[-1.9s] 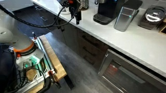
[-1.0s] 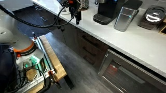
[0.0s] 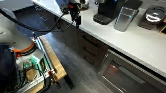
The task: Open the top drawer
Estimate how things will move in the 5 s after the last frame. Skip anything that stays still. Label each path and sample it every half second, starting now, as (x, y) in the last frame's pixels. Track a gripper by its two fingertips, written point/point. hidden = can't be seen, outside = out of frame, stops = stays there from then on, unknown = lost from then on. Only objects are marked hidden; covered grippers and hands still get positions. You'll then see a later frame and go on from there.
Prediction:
gripper: (78, 28)/(73, 21) (77, 37)/(74, 28) (76, 40)/(75, 31) (76, 40)/(75, 31) (76, 40)/(74, 30) (79, 43)/(77, 35) (81, 44)/(79, 36) (79, 44)/(78, 36) (83, 43)/(81, 36) (86, 43)/(85, 37) (89, 43)/(88, 38)

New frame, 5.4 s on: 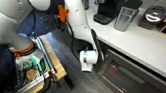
gripper: (90, 43)/(89, 39) (91, 44)/(90, 39) (91, 44)/(91, 40) (91, 44)/(91, 40) (92, 43)/(91, 40) (92, 43)/(91, 40) (92, 43)/(91, 40) (92, 42)/(91, 41) (91, 42)/(91, 41) (90, 43)/(90, 42) (88, 45)/(88, 44)

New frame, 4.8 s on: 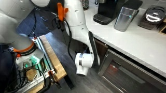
dark wooden drawer with black handle: (91, 43) (90, 43) (90, 44) (89, 45) stops
gripper: (89, 44)/(89, 43) (87, 46)/(87, 45) (85, 49)/(85, 48) (84, 51)/(84, 50) (84, 53)/(84, 52) (85, 55)/(85, 52) (85, 59)/(85, 52) (83, 60)/(83, 52) (80, 58)/(79, 49) (78, 55)/(76, 45) (78, 55)/(76, 45)

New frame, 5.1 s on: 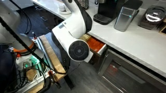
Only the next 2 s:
gripper: (78, 55)/(76, 45) (78, 55)/(75, 45) (79, 57)/(75, 48) (79, 48)/(75, 39) (78, 41)/(74, 32)

